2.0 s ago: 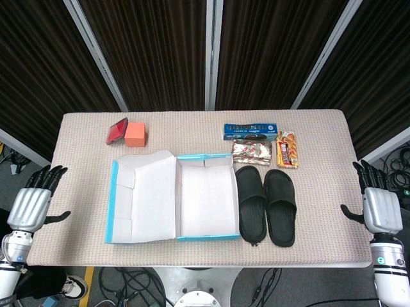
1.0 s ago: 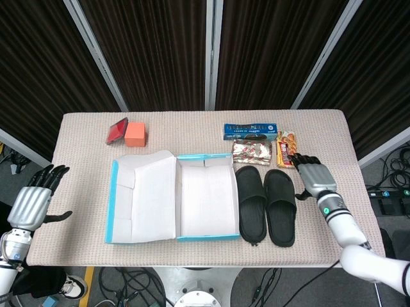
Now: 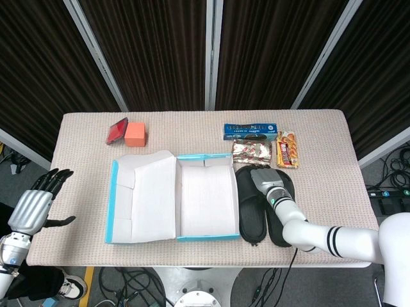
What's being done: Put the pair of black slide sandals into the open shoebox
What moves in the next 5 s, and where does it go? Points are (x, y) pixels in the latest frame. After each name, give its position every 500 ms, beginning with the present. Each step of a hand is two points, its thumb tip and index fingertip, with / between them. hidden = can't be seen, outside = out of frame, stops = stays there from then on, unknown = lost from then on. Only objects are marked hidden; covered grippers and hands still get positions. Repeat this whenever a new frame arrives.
black slide sandal: (251, 204) (251, 204) (251, 204) (251, 204) (252, 200) (259, 186) (266, 166) (221, 174) (192, 186) (181, 191) (180, 191)
left robot hand: (75, 217)/(73, 171) (72, 217)/(67, 171) (69, 218)/(64, 172) (69, 219)/(65, 173) (70, 220)/(67, 175) (74, 219)/(71, 173) (76, 217)/(74, 172) (70, 217)/(66, 171) (63, 214)/(56, 168) (60, 212)/(52, 167) (60, 213)/(52, 167)
right robot hand: (259, 197)/(247, 167) (256, 198)/(241, 167) (256, 198)/(241, 167) (256, 197)/(243, 168) (258, 193)/(247, 164) (266, 180)/(256, 151) (279, 167)/(272, 130) (240, 174)/(231, 138) (210, 182)/(197, 150) (198, 185)/(183, 156) (196, 186)/(181, 158)

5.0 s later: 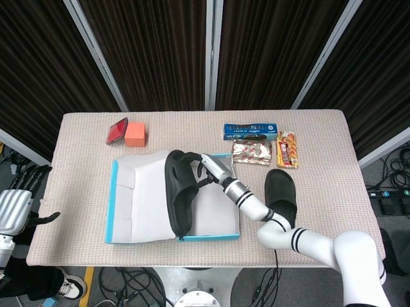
black slide sandal: (180, 191) (182, 192) (185, 194) (187, 196) stops
left robot hand: (60, 213)/(52, 168) (61, 213)/(53, 168) (61, 213)/(54, 168) (62, 213)/(55, 168) (63, 213)/(56, 168) (65, 214)/(59, 168) (69, 215)/(64, 170) (73, 218)/(70, 173) (74, 219)/(72, 174) stops
right robot hand: (196, 186)/(181, 158) (198, 187)/(183, 160) (200, 189)/(187, 162) (201, 191)/(188, 164) (203, 195)/(188, 161) (207, 194)/(193, 152) (253, 180)/(242, 137) (297, 201)/(286, 161) (291, 207)/(278, 171) (289, 206)/(276, 171) (286, 204)/(274, 172)

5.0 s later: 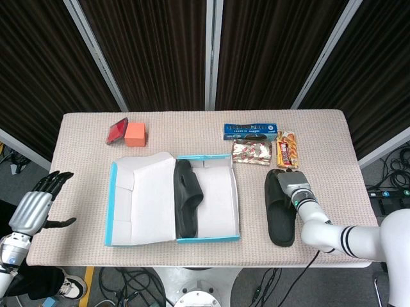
black slide sandal: (281, 207) (281, 208) (281, 209) (278, 205) (271, 194) (256, 181) (229, 185) (218, 191) (217, 195) (215, 196) (215, 198)
left robot hand: (76, 219)/(74, 173) (74, 217)/(71, 173) (74, 218)/(71, 173) (74, 219)/(71, 173) (76, 219)/(73, 174) (78, 218)/(76, 173) (76, 217)/(73, 173) (74, 218)/(71, 173) (71, 218)/(66, 173) stops
right robot hand: (286, 204)/(274, 171) (284, 202)/(273, 174) (284, 202)/(274, 174) (282, 199)/(273, 170) (280, 191)/(269, 160) (270, 183)/(258, 148) (246, 186)/(233, 151) (234, 189)/(220, 157) (232, 191)/(217, 161) (230, 192)/(215, 163) (229, 196)/(213, 164)

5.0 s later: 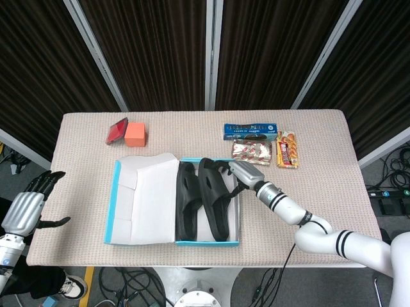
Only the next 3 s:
right robot hand: (229, 196)/(213, 164) (227, 194)/(208, 156) (222, 193)/(191, 161) (209, 203)/(193, 169) (215, 199)/(201, 156) (269, 201)/(259, 158) (329, 228)/(327, 185)

